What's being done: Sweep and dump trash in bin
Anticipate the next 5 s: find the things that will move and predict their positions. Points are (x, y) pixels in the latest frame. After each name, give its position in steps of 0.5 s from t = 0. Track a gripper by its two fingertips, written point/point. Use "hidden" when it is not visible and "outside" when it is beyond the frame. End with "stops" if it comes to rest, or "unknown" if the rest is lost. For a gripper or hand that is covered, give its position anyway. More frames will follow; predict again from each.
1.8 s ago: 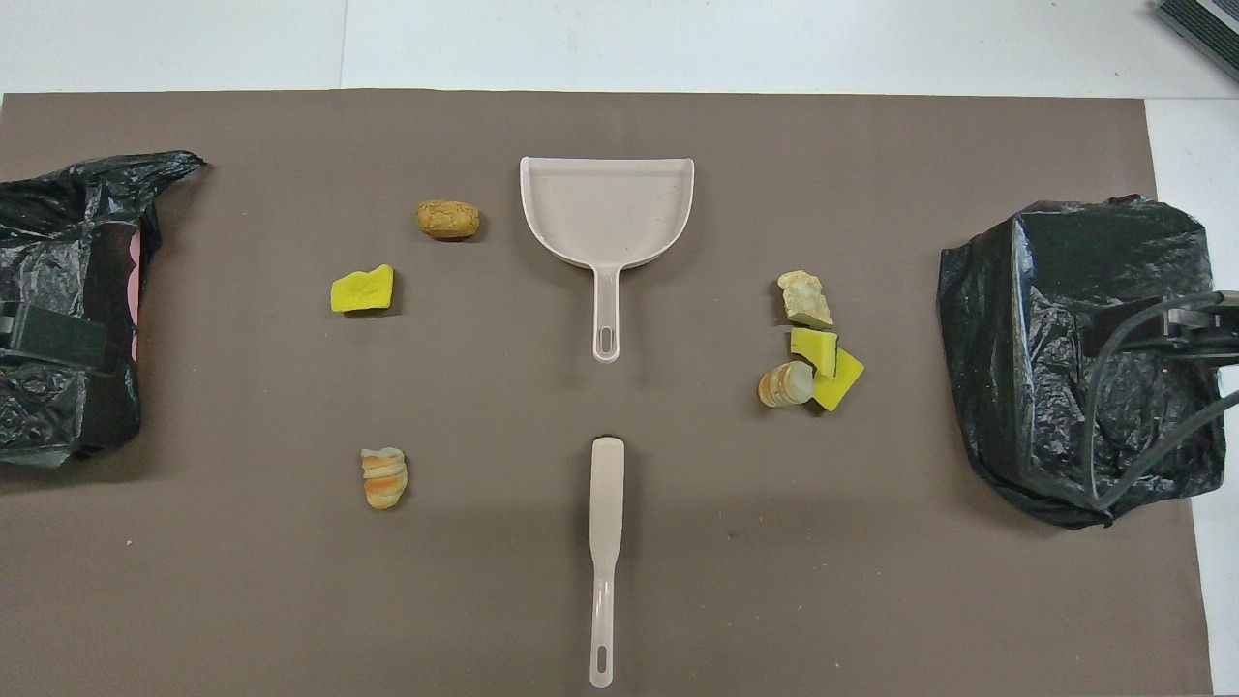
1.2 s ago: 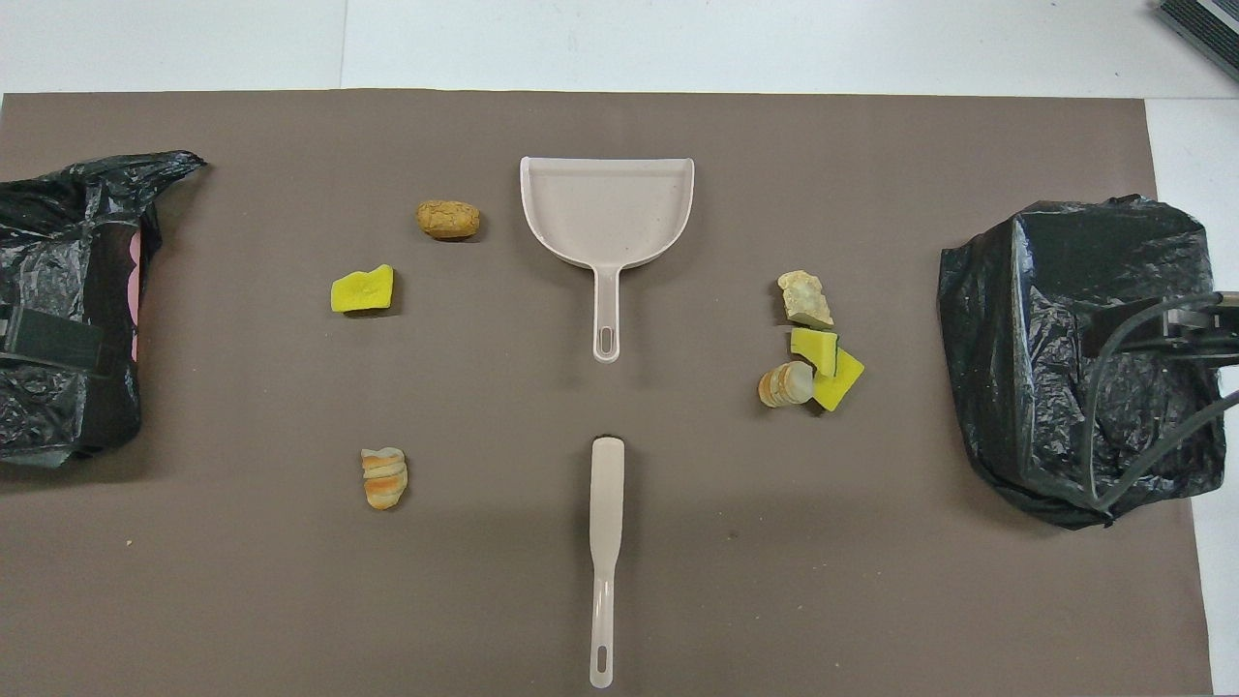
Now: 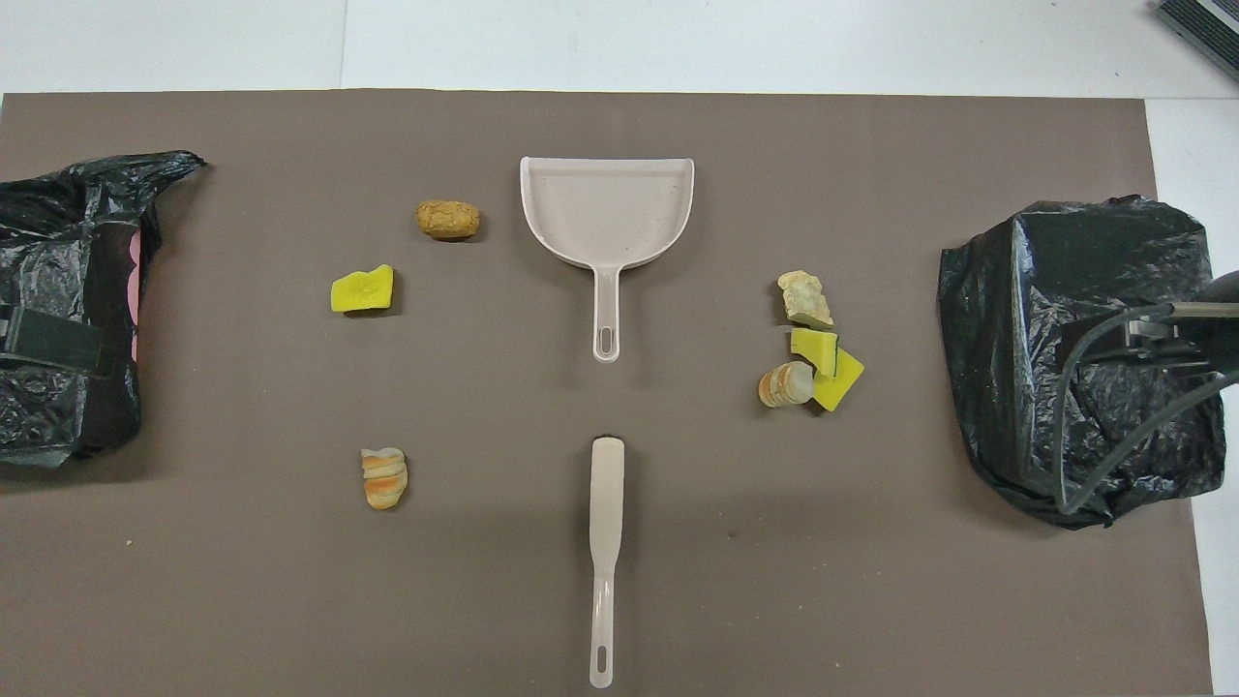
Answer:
beige dustpan: (606, 225) (606, 225) (606, 225) (606, 225) (606, 225) (606, 225) (606, 225) (606, 225) (606, 225) (603, 223) (590, 197)
beige hand brush: (606, 554) (606, 554) (606, 554) (606, 554) (606, 554) (606, 554) (606, 554) (606, 554) (605, 553) (571, 541) (461, 442)
robot's left gripper: (98, 361)/outside (102, 361)/outside (161, 380)/(41, 371) (371, 473)/(267, 458) (502, 555)/(409, 538) (594, 620)/(509, 603) (646, 618)/(571, 604) (641, 623)/(577, 612) (612, 628)/(590, 626) (579, 630)/(558, 629) (465, 519)/(442, 518)
robot's right gripper: (1172, 362)/(1062, 355) (1092, 323)/(993, 322) (962, 290)/(876, 293) (873, 274)/(794, 272) (837, 250)/(761, 240) (804, 244)/(731, 232) (729, 262)/(657, 250) (653, 300)/(581, 293) (642, 306)/(579, 306) (620, 306)/(596, 307) (628, 284)/(605, 292)

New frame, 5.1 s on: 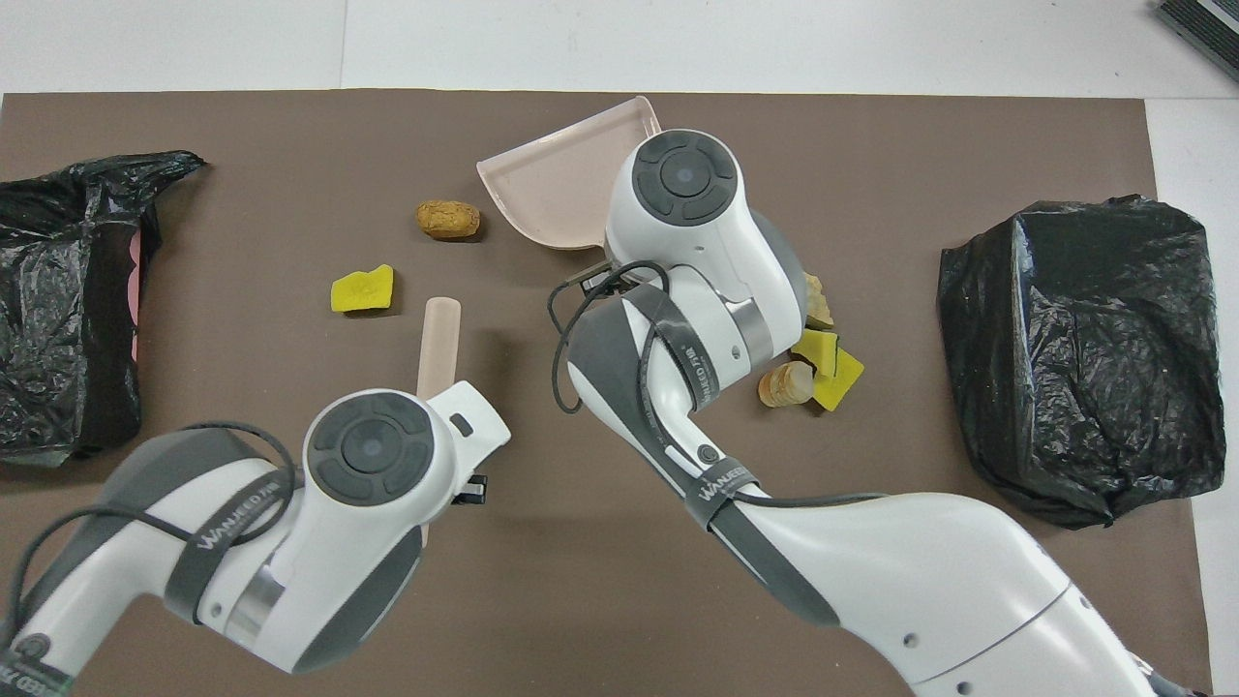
beige dustpan: (587, 190) (615, 241) (566, 319) (565, 368) (556, 395) (547, 401) (541, 405) (539, 411) (546, 423) stops
beige hand brush: (432, 416) (322, 309) (266, 269) (290, 290) (328, 315) (361, 335) (432, 392) (414, 358) (353, 256) (353, 194) (372, 192)
yellow and green sponge piece: (362, 290) (362, 290) (362, 290) (365, 291) (381, 296) (415, 305) (514, 389) (547, 429) (557, 435) stops
robot's left gripper: (431, 488)/(407, 486) (326, 382)/(302, 380) (262, 333)/(239, 331) (268, 355)/(247, 350) (310, 381)/(290, 375) (338, 395)/(319, 389) (423, 472)/(405, 465) (397, 435)/(378, 426) (296, 318)/(277, 306) (295, 242)/(279, 227) (313, 236)/(301, 219)
robot's right gripper: (644, 269)/(622, 279) (716, 290)/(701, 311) (669, 351)/(658, 374) (664, 407)/(654, 431) (661, 422)/(652, 445) (651, 432)/(642, 454) (640, 442)/(629, 464) (640, 442)/(630, 464) (653, 427)/(649, 451) stops

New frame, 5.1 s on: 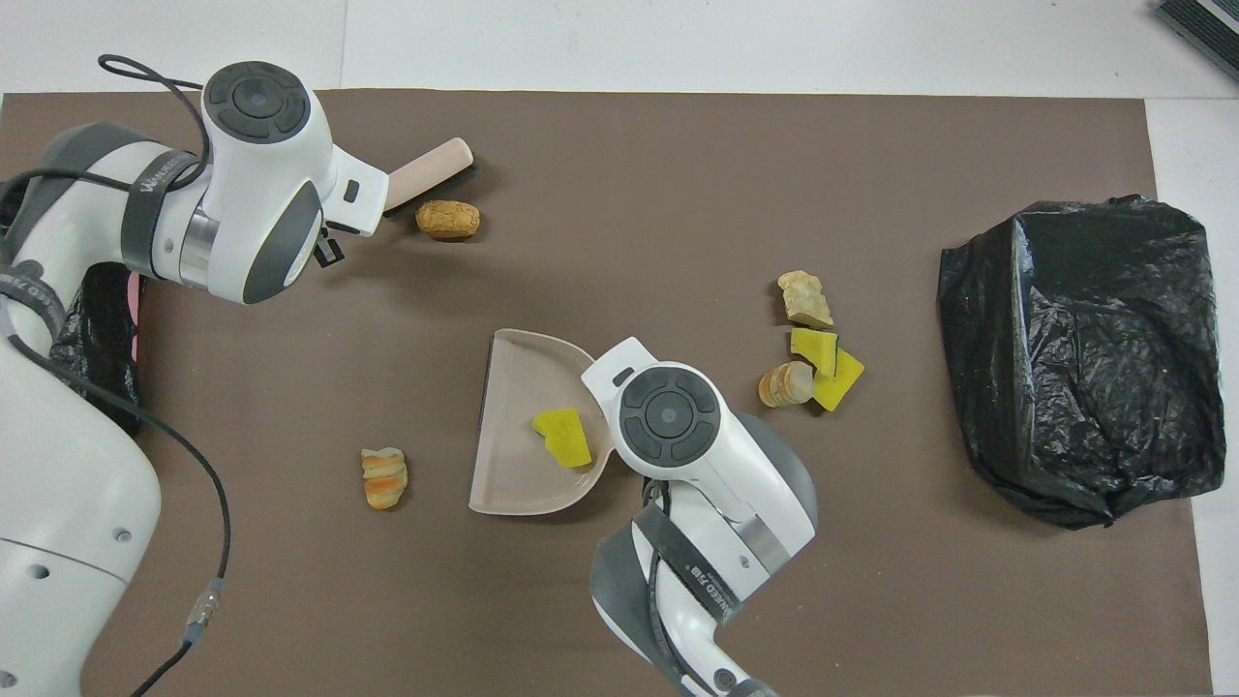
beige dustpan: (550, 426) (550, 426) (550, 426) (550, 426) (550, 426) (550, 426) (550, 426) (550, 427) (552, 434) (561, 434) (548, 453)
beige hand brush: (378, 196) (368, 252) (358, 334) (350, 377) (313, 391) (353, 406) (415, 456) (432, 507) (338, 539) (323, 549) (380, 524)
yellow and green sponge piece: (563, 436) (563, 436) (563, 436) (563, 436) (563, 436) (563, 436) (564, 437) (571, 450) (576, 459) (589, 455) (569, 482)
brown nugget: (447, 219) (449, 260) (438, 342) (437, 372) (436, 370) (444, 373) (481, 385) (563, 394) (564, 406) (574, 403) (562, 428)
robot's left gripper: (313, 238)/(303, 220) (300, 280)/(293, 260) (275, 362)/(269, 342) (278, 427)/(266, 409) (277, 468)/(255, 457) (327, 463)/(306, 458) (398, 526)/(378, 519) (428, 579)/(406, 574) (344, 615)/(318, 618) (351, 613)/(327, 623) (412, 584)/(391, 593)
robot's right gripper: (659, 422)/(656, 446) (659, 422)/(656, 446) (659, 422)/(656, 446) (659, 422)/(656, 446) (659, 422)/(656, 446) (659, 422)/(657, 446) (659, 422)/(657, 446) (660, 422)/(657, 446) (663, 418)/(663, 442) (676, 408)/(677, 432) (659, 447)/(656, 472)

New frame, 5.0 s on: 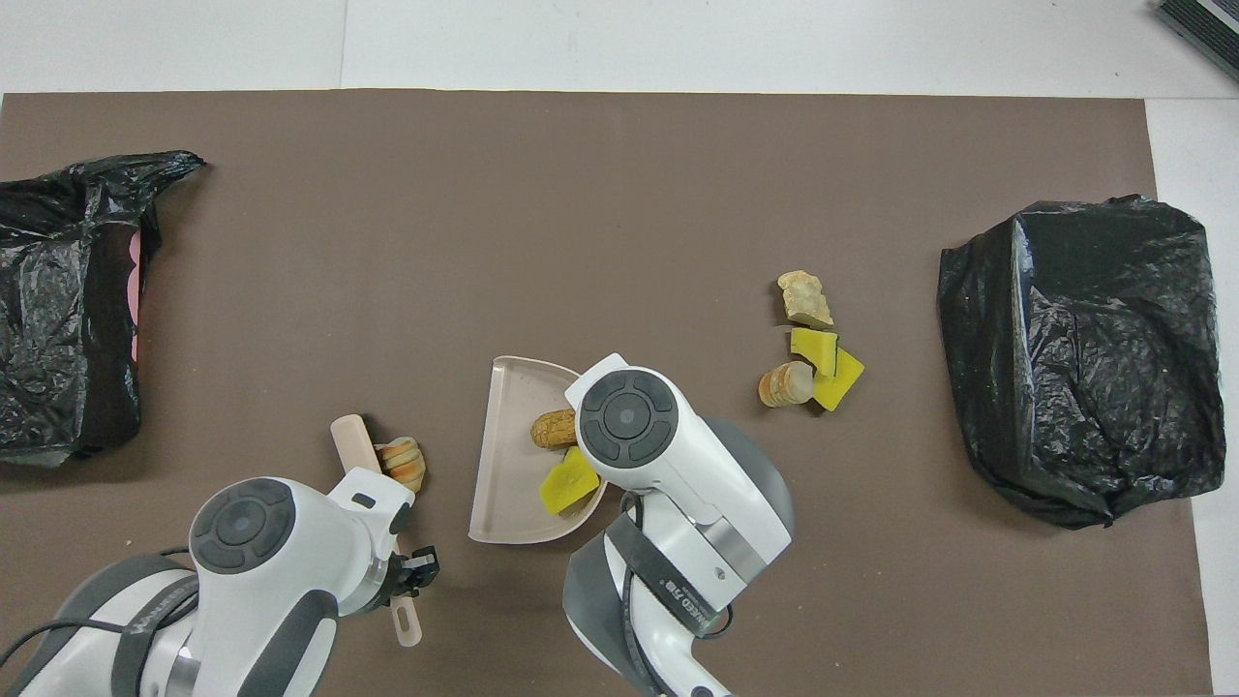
beige dustpan: (548, 453) (552, 451) (554, 449) (554, 440) (608, 394) (723, 331) (865, 297) (1079, 336) (1161, 354) (1177, 361) (1181, 348)
beige hand brush: (378, 525) (455, 510) (514, 500) (451, 485) (463, 525) (514, 582) (555, 623) (566, 623) stops
yellow and green sponge piece: (569, 482) (575, 478) (579, 480) (579, 469) (624, 429) (735, 376) (877, 346) (1099, 378) (1160, 390) (1139, 390) (1122, 377)
brown nugget: (561, 428) (567, 426) (571, 422) (576, 413) (627, 371) (746, 315) (893, 284) (1109, 315) (1130, 325) (1059, 325) (1059, 327)
striped croissant piece: (401, 465) (476, 451) (544, 458) (544, 454) (586, 409) (696, 348) (833, 314) (1043, 349) (1086, 379) (1048, 404) (1063, 401)
robot's left gripper: (409, 586)/(388, 594) (475, 576)/(454, 578) (529, 570)/(508, 570) (458, 555)/(436, 556) (473, 605)/(449, 606) (524, 673)/(500, 675) outside outside (598, 679)/(539, 686) (559, 535)/(479, 536) (416, 411)/(324, 405)
robot's right gripper: (659, 447)/(657, 472) (663, 446)/(660, 471) (663, 446)/(660, 470) (665, 442)/(661, 467) (689, 409)/(682, 434) (798, 363)/(786, 387) (1009, 338)/(996, 363) outside/(1237, 392) outside outside outside

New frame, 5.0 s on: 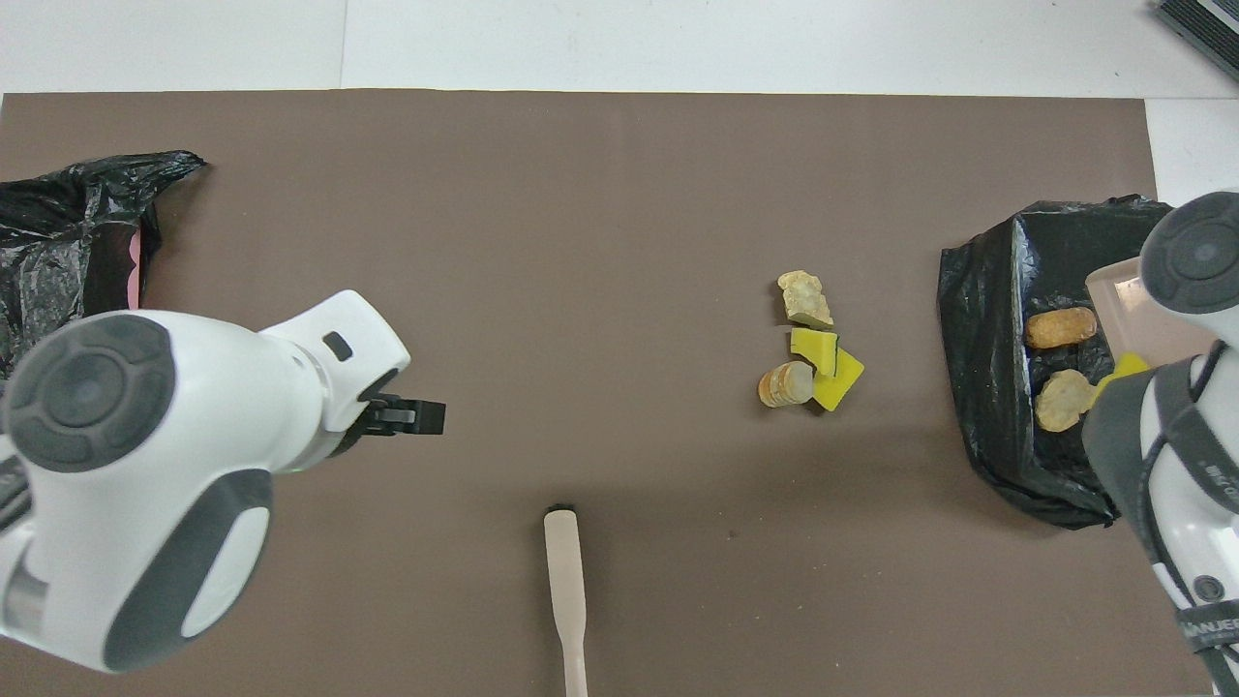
beige dustpan: (1181, 348) hidden (1026, 314) (890, 303) (724, 266) (588, 237) (550, 236) (561, 240) stops
yellow and green sponge piece: (1123, 378) (1098, 361) hidden (1053, 372) stops
robot's left gripper: (421, 414)/(329, 408) (232, 343)/(116, 330) (125, 318)/(2, 308) (117, 319)/outside (117, 336)/outside (114, 338)/outside (113, 339)/outside (112, 339)/outside (113, 340)/outside (113, 342)/outside (159, 295)/(42, 279)
robot's right gripper: outside outside outside/(1230, 366) (992, 387)/(965, 410) (743, 368)/(714, 374) (570, 325)/(545, 324) (561, 330)/(537, 330) (571, 331)/(536, 330) (603, 318)/(521, 318) (621, 441)/(530, 450) (627, 621)/(543, 635)

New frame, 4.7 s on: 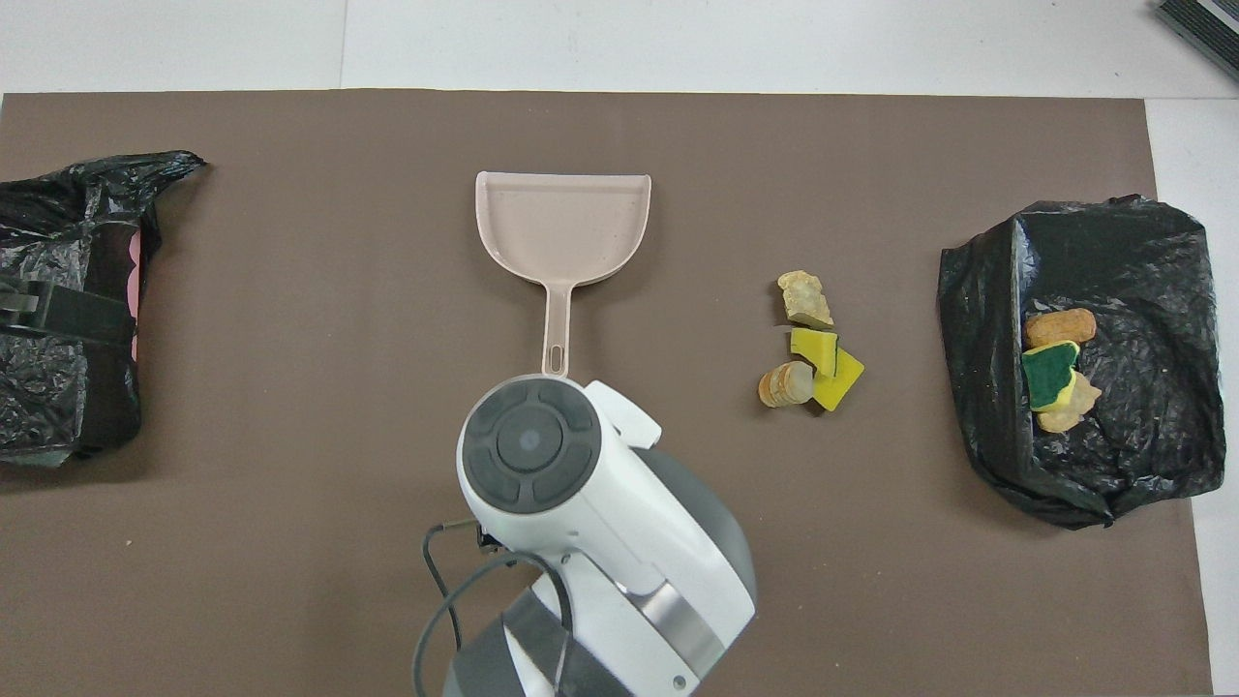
beige dustpan: (561, 240) (561, 240) (561, 240) (561, 240) (561, 240) (561, 240) (567, 238) (544, 238) (549, 278) (564, 335) (577, 391)
beige hand brush: hidden (569, 623) (569, 623) (569, 623) (573, 618) (579, 611) (703, 528) (824, 426) (900, 387) (851, 395) (767, 381)
pale bread chunk: (803, 298) (803, 298) (803, 298) (803, 298) (803, 298) (803, 298) (803, 298) (803, 298) (803, 298) (780, 298) (718, 281)
yellow sponge piece: (813, 350) (813, 350) (813, 350) (813, 350) (813, 350) (813, 350) (813, 350) (813, 350) (816, 352) (771, 364) (699, 389)
yellow sponge piece: (836, 379) (836, 379) (836, 379) (836, 379) (836, 379) (836, 379) (836, 379) (843, 376) (847, 374) (803, 381) (728, 376)
striped croissant piece: (786, 383) (786, 383) (786, 383) (786, 383) (786, 383) (786, 383) (786, 383) (796, 388) (807, 392) (774, 408) (728, 426)
robot's left gripper: (118, 329)/outside (245, 275)/(139, 258) (448, 297)/(363, 276) (570, 321)/(497, 307) (587, 329)/(517, 320) (578, 333)/(531, 328) (564, 331)/(540, 328) (496, 331)/(473, 320) (462, 342)/(447, 321) (451, 362)/(445, 338) (460, 416)/(457, 390)
robot's right gripper: (615, 519)/(525, 531) (634, 660)/(553, 677) (621, 688)/outside (609, 693)/outside outside (593, 687)/(571, 690) (715, 604)/(692, 604) (858, 493)/(834, 495) (960, 443)/(938, 452) (879, 460)/(859, 466) (778, 443)/(759, 445)

